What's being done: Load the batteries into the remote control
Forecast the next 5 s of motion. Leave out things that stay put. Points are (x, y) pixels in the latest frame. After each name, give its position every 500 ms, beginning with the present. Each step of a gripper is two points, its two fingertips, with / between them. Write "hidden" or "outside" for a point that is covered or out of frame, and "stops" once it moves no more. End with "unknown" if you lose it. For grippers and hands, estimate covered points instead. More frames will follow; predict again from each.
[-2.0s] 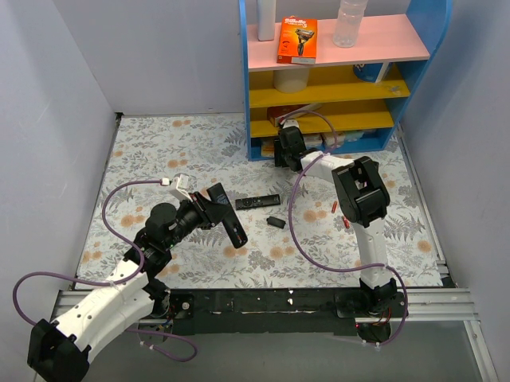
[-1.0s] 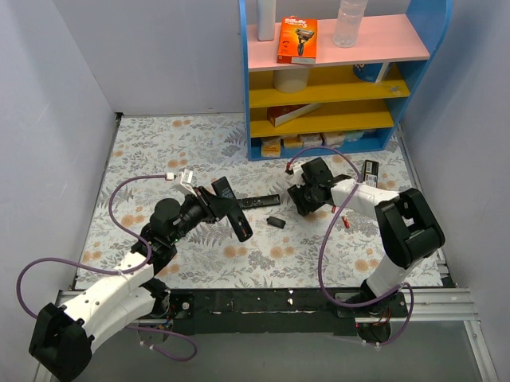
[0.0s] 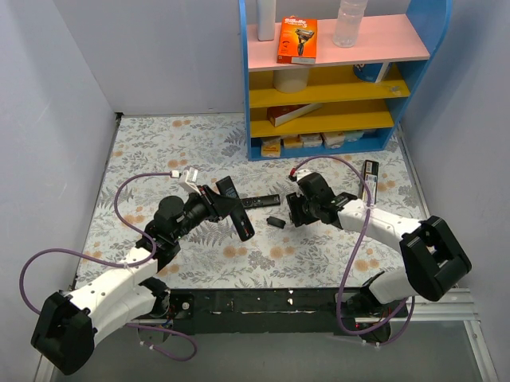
large black remote control: (236, 208) (236, 208) (236, 207) (239, 207) (246, 205) (250, 200) (251, 200) stops
robot's left gripper: (237, 199)/(239, 199) (238, 199)/(240, 199) (237, 199)/(240, 199) (241, 198)/(243, 198) (248, 194)/(249, 194) (251, 191)/(253, 190) stops
robot's right gripper: (292, 219)/(305, 215) (286, 222)/(296, 220) (288, 220)/(292, 219) (296, 222)/(296, 222) (276, 217)/(276, 217) (272, 226)/(272, 226) (270, 221)/(270, 221) (271, 221)/(272, 221) (271, 220)/(273, 219) (268, 221)/(274, 217) (262, 218)/(277, 208)

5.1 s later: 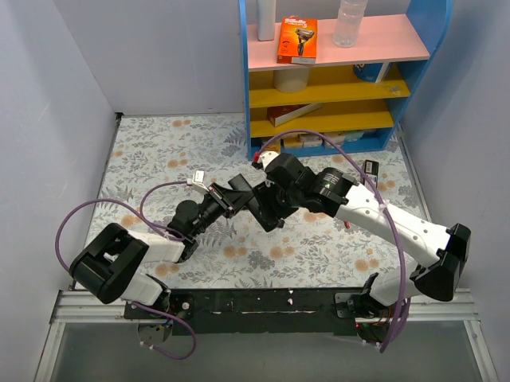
robot's right gripper: (263, 217)/(278, 207) (277, 223)/(280, 212) (275, 226)/(275, 221) (276, 230)/(275, 226) (275, 230)/(274, 226) (275, 231)/(275, 220) (272, 232)/(272, 220) (271, 228)/(271, 222) (271, 226)/(271, 226) (271, 223)/(271, 223) (268, 222)/(268, 222)

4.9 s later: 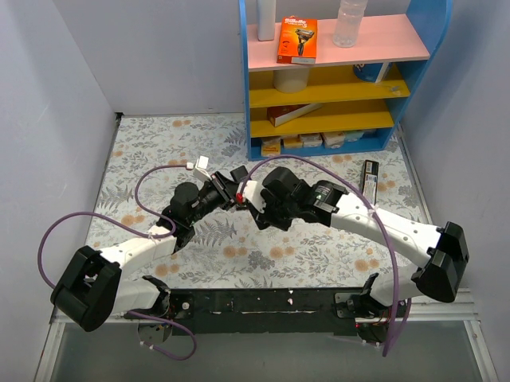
large black remote control: (251, 198) (250, 200) (250, 197) (247, 196) (247, 196) (245, 199) (232, 215) (230, 224) (231, 231) (232, 234) (232, 229)
black battery cover: hidden hidden (276, 222) (276, 222) (276, 222) (276, 222) (276, 222) (276, 222) (276, 222) (275, 221) (272, 212)
small dark battery: hidden hidden (259, 216) (258, 214) (260, 213) (259, 215) (247, 230) (244, 239) (244, 249) (244, 252) (246, 245)
robot's left gripper: (254, 189)/(256, 188) (253, 192)/(255, 191) (255, 189)/(257, 189) (250, 188)/(252, 187) (246, 186)/(248, 185) (244, 188)/(247, 187) (228, 210)/(229, 209) (230, 215)/(232, 214) (232, 222)/(233, 222) (233, 225)/(234, 224) (232, 221)/(233, 220)
robot's right gripper: (268, 221)/(268, 221) (264, 227)/(265, 225) (263, 221)/(263, 221) (263, 219)/(263, 219) (268, 212)/(269, 210) (271, 206)/(283, 195) (279, 225)/(294, 211) (277, 224)/(288, 208) (271, 228)/(279, 213) (270, 223)/(274, 215) (266, 213)/(269, 208)

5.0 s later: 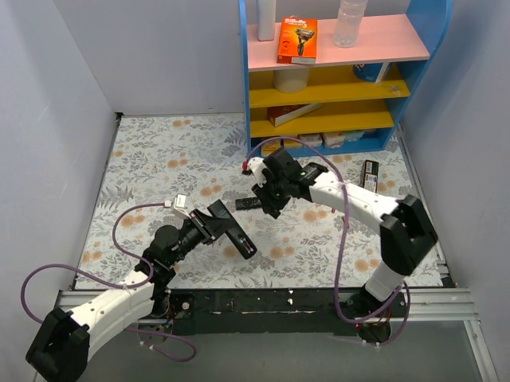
large black remote control: (232, 229) (234, 220) (234, 216) stops
black battery cover: (272, 212) hidden hidden hidden hidden hidden hidden hidden (254, 229) stops
small dark battery: (246, 245) (250, 235) (251, 228) (249, 227) (249, 226) (249, 226) (249, 225) (249, 225) (249, 225) (249, 227) hidden
robot's left gripper: (232, 220)/(233, 219) (233, 211)/(235, 210) (233, 206)/(233, 204) stops
robot's right gripper: (265, 210)/(268, 206) (251, 213)/(255, 208) (252, 220)/(257, 216) (249, 218)/(254, 214) (251, 221)/(256, 217) (251, 220)/(256, 215) (251, 218)/(255, 214) (251, 222)/(255, 217) (250, 224)/(254, 219) stops

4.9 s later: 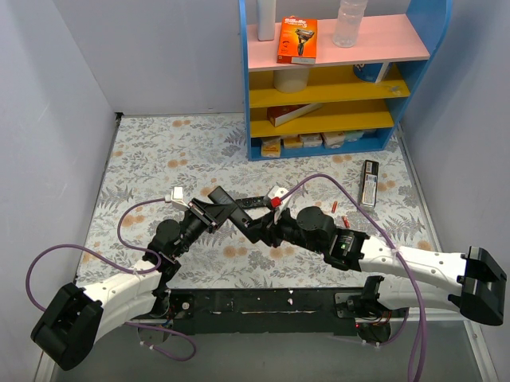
large black remote control: (236, 215) (237, 215) (236, 214) (237, 213) (240, 210) (242, 207) (245, 205) (247, 201) (219, 202) (181, 213) (175, 210)
black battery cover: (253, 231) (252, 231) (251, 230) (252, 229) (255, 227) (258, 225) (260, 223) (260, 220) (249, 215) hidden hidden
robot's left gripper: (235, 205)/(236, 204) (235, 205)/(236, 204) (236, 204)/(236, 203) (236, 202)/(236, 201) (241, 198)/(240, 197) (244, 196)/(243, 195) (247, 196)/(247, 196) (248, 192)/(249, 192) (215, 191)/(219, 190) (175, 203)/(179, 203) (170, 200)/(175, 201)
robot's right gripper: (250, 227)/(253, 221) (249, 227)/(253, 221) (247, 230)/(255, 219) (243, 230)/(261, 209) (250, 210)/(266, 197) (249, 216)/(258, 208) (251, 216)/(255, 212) (268, 190)/(287, 181) (298, 189)/(322, 183) (303, 191)/(328, 185) (306, 196)/(330, 190)

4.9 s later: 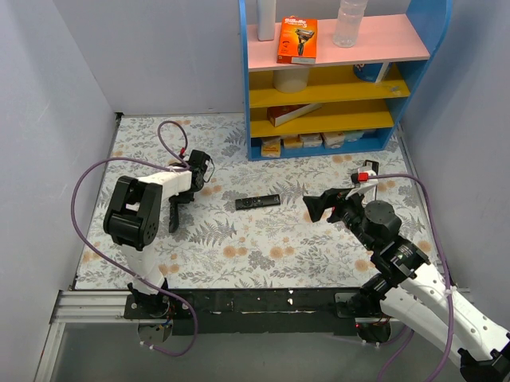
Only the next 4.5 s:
large black remote control: (175, 211) (176, 206) (182, 207) stops
robot's left gripper: (170, 201)/(174, 202) (171, 196)/(189, 197) (185, 196)/(211, 193) (194, 189)/(220, 183) (192, 188)/(216, 182) (180, 190)/(204, 182) (156, 194)/(180, 180) (145, 199)/(167, 183) (141, 204)/(161, 188) (129, 204)/(148, 186)
robot's right gripper: (305, 196)/(330, 189) (303, 197)/(328, 191) (302, 197)/(327, 191) (305, 197)/(330, 196) (294, 200)/(318, 198) (293, 211)/(318, 206) (318, 201)/(346, 194) (335, 201)/(365, 195) (345, 204)/(375, 198) (354, 201)/(385, 197)

